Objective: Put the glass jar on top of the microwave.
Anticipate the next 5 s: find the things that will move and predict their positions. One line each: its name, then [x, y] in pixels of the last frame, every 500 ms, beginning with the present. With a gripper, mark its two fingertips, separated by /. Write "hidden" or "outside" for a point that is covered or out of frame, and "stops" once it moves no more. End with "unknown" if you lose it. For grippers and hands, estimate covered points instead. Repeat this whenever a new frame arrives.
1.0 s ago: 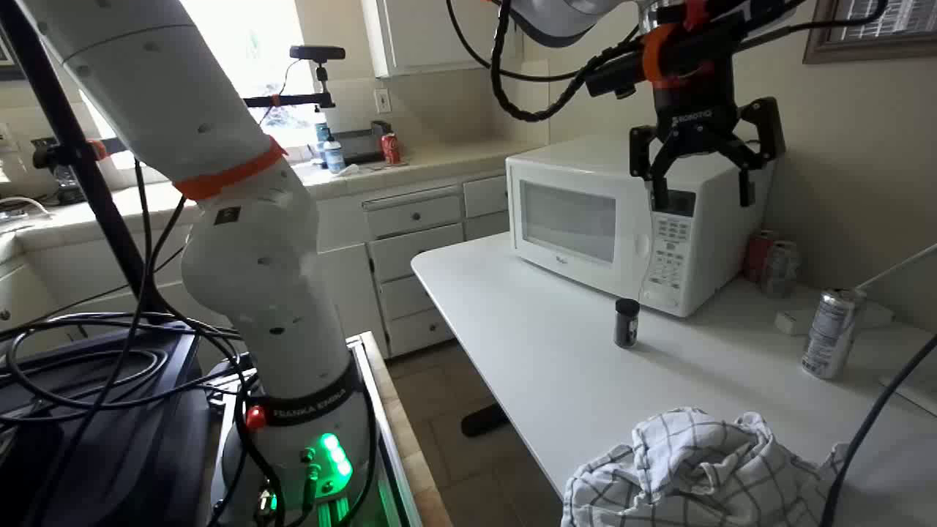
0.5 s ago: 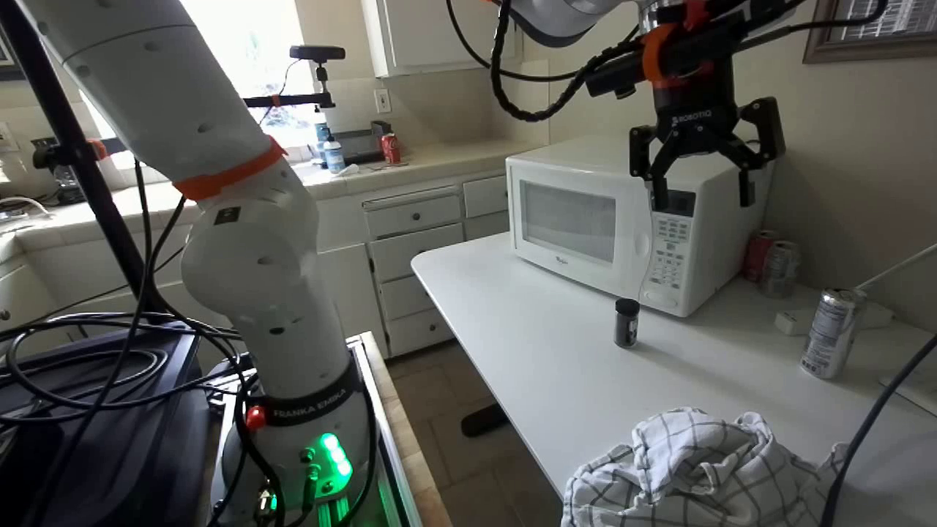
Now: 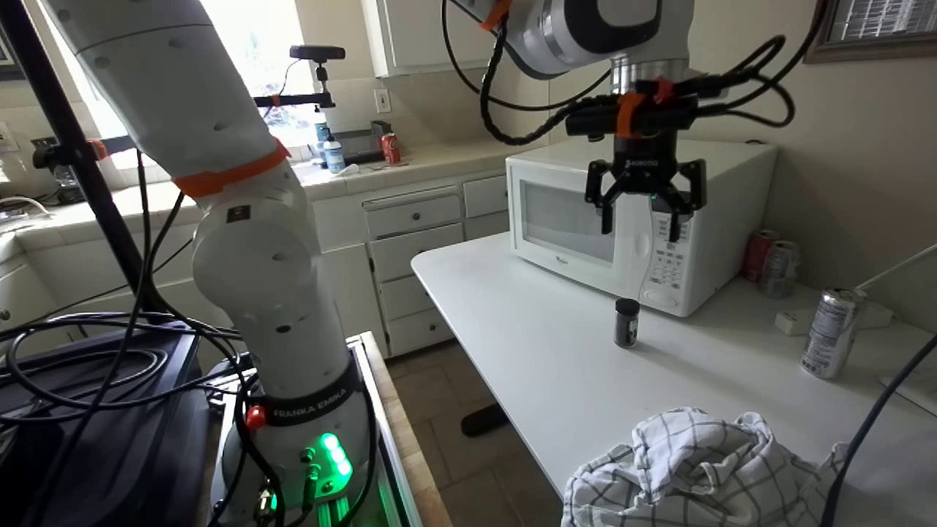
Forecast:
small glass jar with black lid: [627, 322] [627, 322] [627, 322] [627, 322] [627, 322] [627, 322] [627, 322] [626, 320] [619, 282] [607, 190] [627, 122]
gripper: [673, 241]/[610, 235] [624, 286]/[572, 276] [623, 293]/[572, 283] [634, 298]/[584, 289] [639, 305]/[593, 294] [647, 306]/[602, 297] [649, 316]/[607, 307] [638, 321]/[615, 315] [632, 283]/[608, 279] [621, 185]/[594, 185] [643, 97]/[616, 100]

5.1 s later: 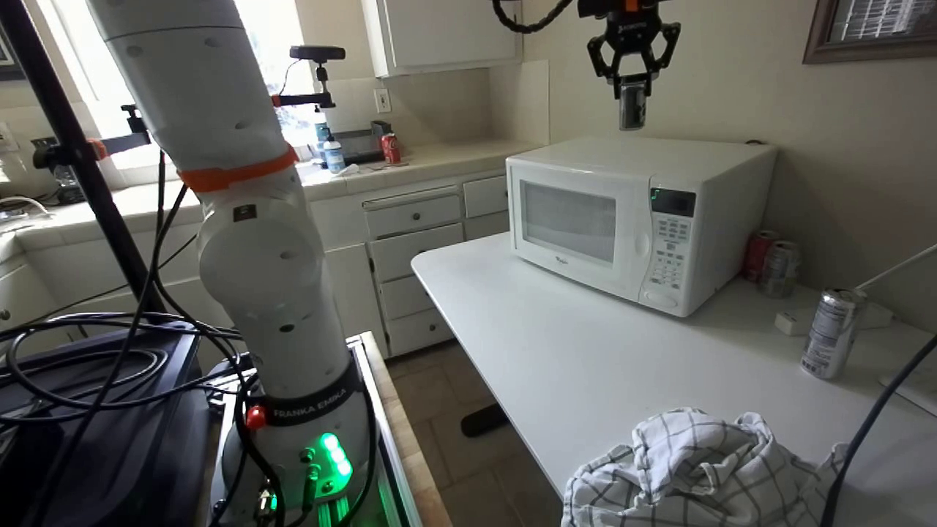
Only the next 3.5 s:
small glass jar with black lid: [632, 104] [649, 132] [664, 137] [671, 139] stops
gripper: [650, 95]/[622, 99] [664, 130]/[640, 131] [680, 129]/[657, 131] [686, 133]/[663, 135] [692, 128]/[653, 131] [709, 103]/[660, 112] [699, 121]/[644, 126] [674, 156]/[619, 153]

